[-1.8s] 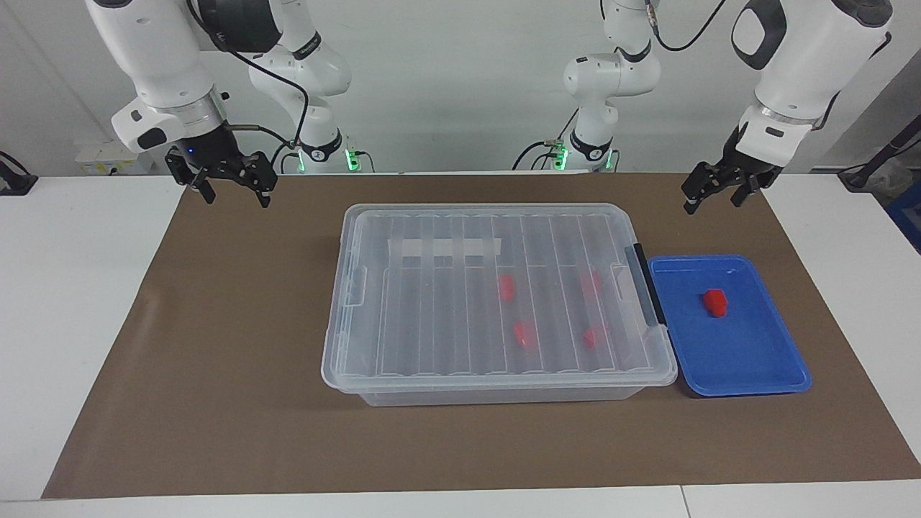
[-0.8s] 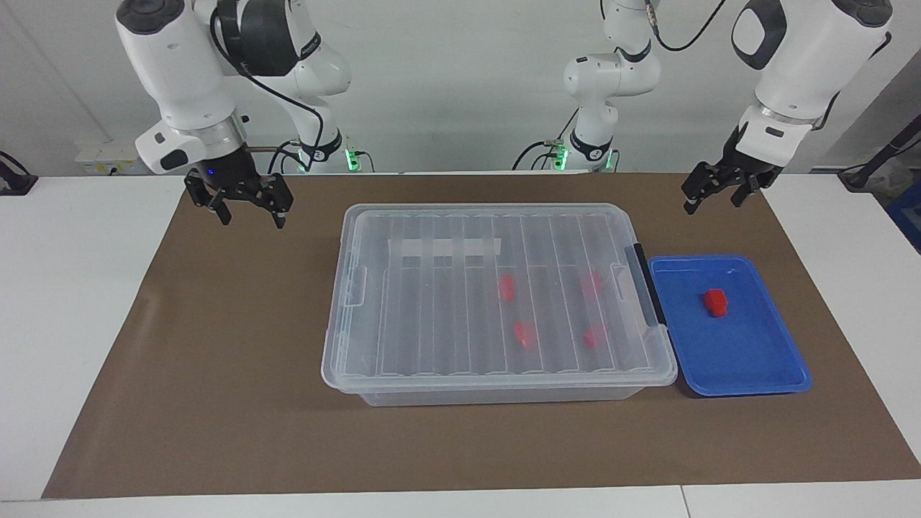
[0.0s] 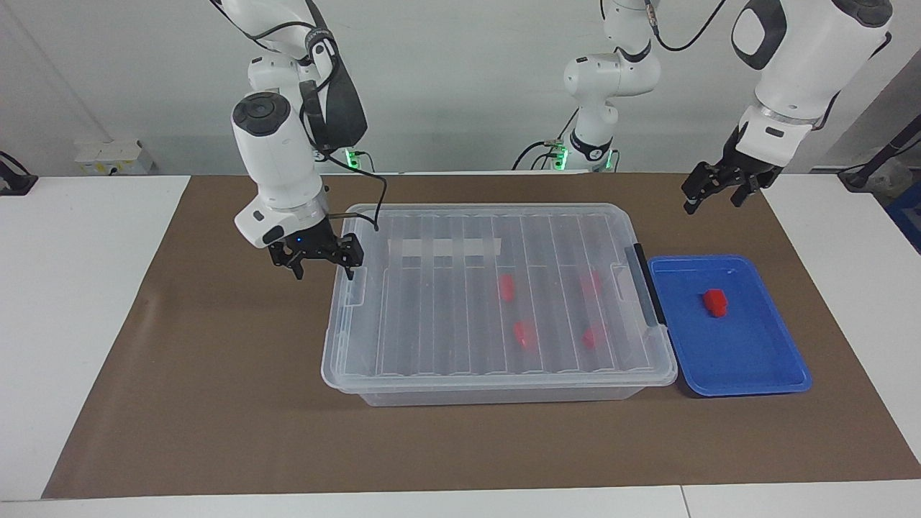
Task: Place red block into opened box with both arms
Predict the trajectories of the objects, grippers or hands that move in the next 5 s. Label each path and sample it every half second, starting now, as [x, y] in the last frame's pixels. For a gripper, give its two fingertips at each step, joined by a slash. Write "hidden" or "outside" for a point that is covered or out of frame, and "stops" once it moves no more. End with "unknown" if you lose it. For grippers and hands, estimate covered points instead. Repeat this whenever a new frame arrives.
clear plastic lid: [494, 292] [490, 292] [457, 292] [422, 292] [390, 292] [374, 292] [368, 292] stops
robot's left gripper: [692, 210]/[736, 203] [692, 210]/[736, 203] [692, 210]/[736, 203] [692, 210]/[736, 203] [692, 210]/[735, 203] [700, 208]/[743, 200] [730, 284]/[771, 279] [713, 301]/[752, 302] [702, 303]/[740, 303] [709, 303]/[722, 303] [713, 288]/[724, 283]
robot's right gripper: [302, 276]/[349, 276] [298, 276]/[344, 276] [268, 274]/[314, 271] [229, 278]/[276, 268] [208, 279]/[256, 267] [188, 278]/[236, 265] [184, 278]/[232, 264] [181, 278]/[230, 264] [172, 267]/[222, 258] [219, 253]/[268, 255] [223, 218]/[273, 224]

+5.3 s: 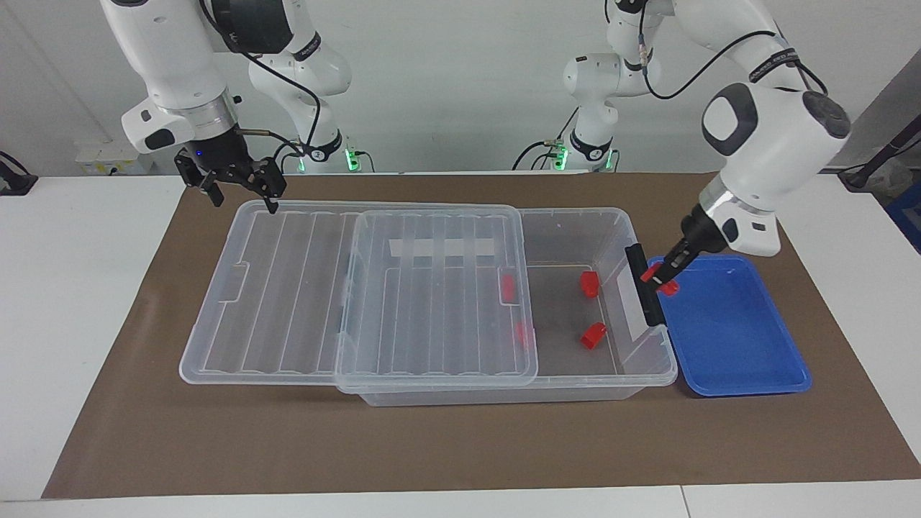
red block: [663, 282] [591, 276] [563, 282] [565, 297] [564, 305] stops
robot's left gripper: [652, 285]/[659, 277] [561, 278]/[572, 271] [557, 288]/[569, 283] [552, 309]/[563, 304] [554, 312]/[565, 307] [552, 315]/[575, 305] [565, 308]/[590, 294] [627, 264]/[653, 245] [712, 226]/[754, 213] [717, 221]/[761, 213] [725, 217]/[770, 209]
robot's right gripper: [221, 203]/[272, 209] [226, 191]/[276, 197] [217, 191]/[268, 198] [213, 192]/[264, 199] [212, 192]/[262, 200] [212, 192]/[262, 200] [212, 193]/[262, 200] [204, 194]/[255, 202] [197, 193]/[247, 200] [202, 193]/[253, 200] [195, 226]/[218, 229]

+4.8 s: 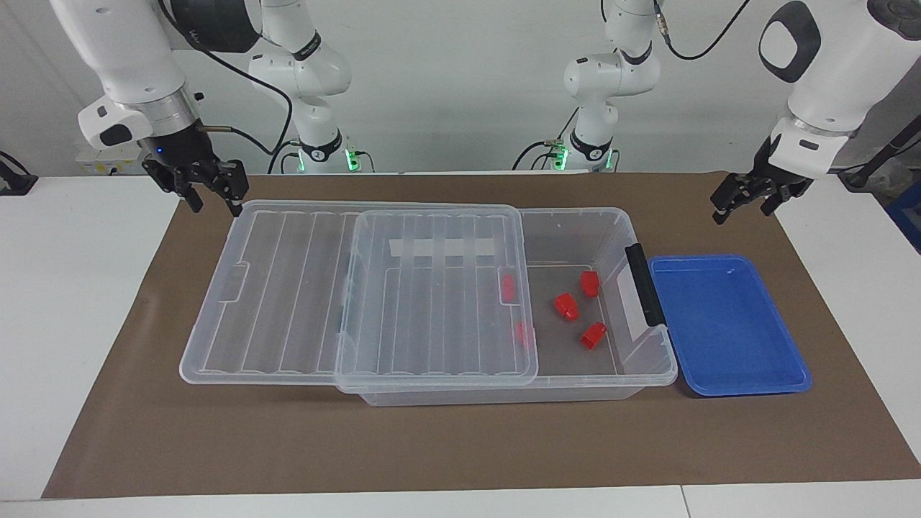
clear plastic lid: [364, 292] [364, 292] [364, 292] [364, 292] [370, 292] [434, 292] [472, 292] [485, 292] stops
robot's left gripper: [721, 220]/[766, 212] [726, 223]/[771, 214] [728, 212]/[777, 208] [717, 200]/[765, 196] stops
robot's right gripper: [198, 207]/[238, 212] [193, 255]/[194, 255] [187, 271]/[187, 271] [198, 279]/[198, 279] [228, 281]/[228, 281] [276, 280]/[276, 280] [316, 275]/[317, 275] [326, 273]/[326, 272] stops

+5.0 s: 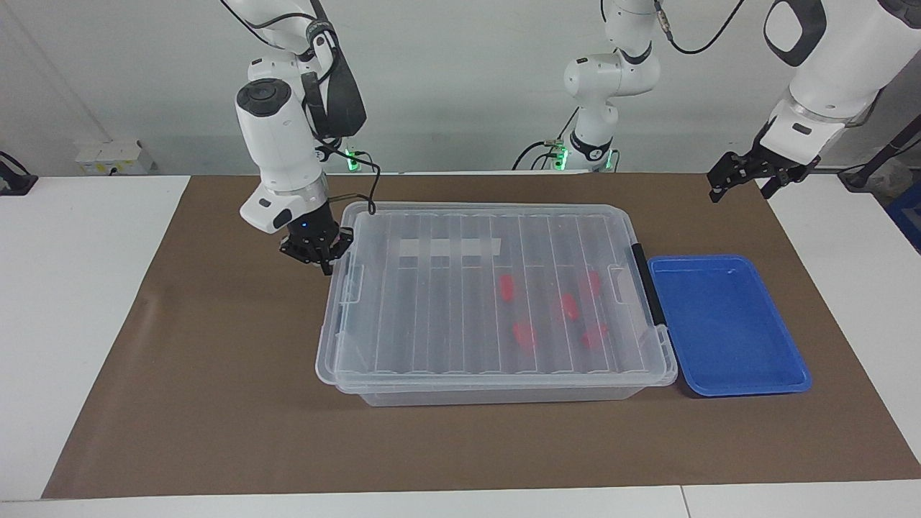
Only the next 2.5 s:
robot's right gripper: [328, 272]/[328, 272] [307, 261]/[307, 261] [223, 225]/[256, 228] [159, 191]/[209, 200] [164, 191]/[216, 200] [176, 190]/[227, 198]

